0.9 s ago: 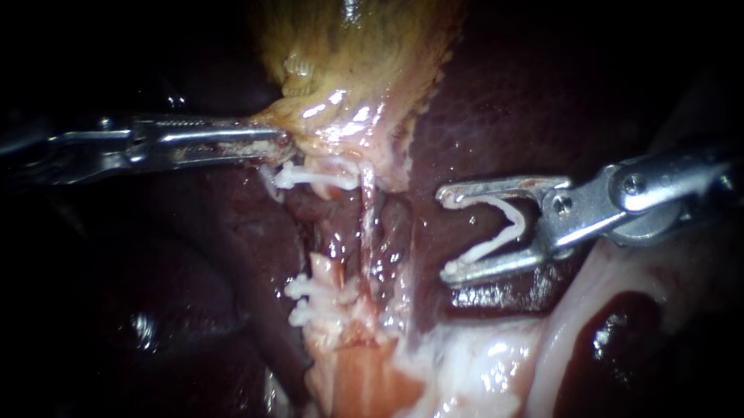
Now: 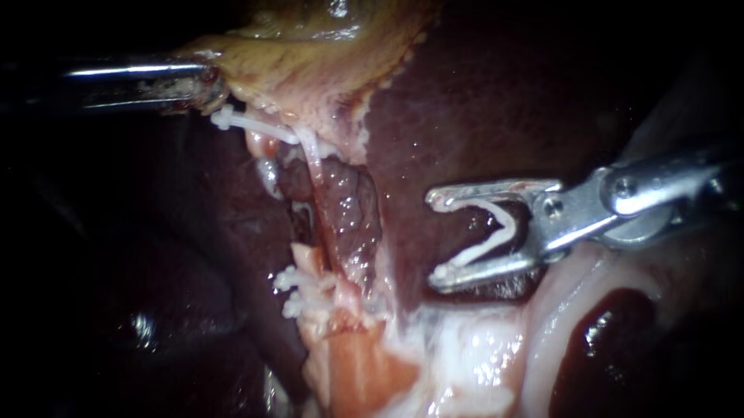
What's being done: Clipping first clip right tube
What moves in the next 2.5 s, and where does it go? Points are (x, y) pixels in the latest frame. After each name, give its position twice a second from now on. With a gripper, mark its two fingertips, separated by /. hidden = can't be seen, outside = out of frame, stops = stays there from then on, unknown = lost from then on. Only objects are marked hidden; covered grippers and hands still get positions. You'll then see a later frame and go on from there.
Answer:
white surgical clip: (479, 232) (395, 266) (341, 297) (334, 300) (327, 304) (323, 305)
right gripper: (428, 197)/(431, 281) (352, 238)/(348, 312) (274, 273)/(296, 346) (272, 288)/(288, 341) (270, 302)/(279, 335) (269, 311)/(274, 332)

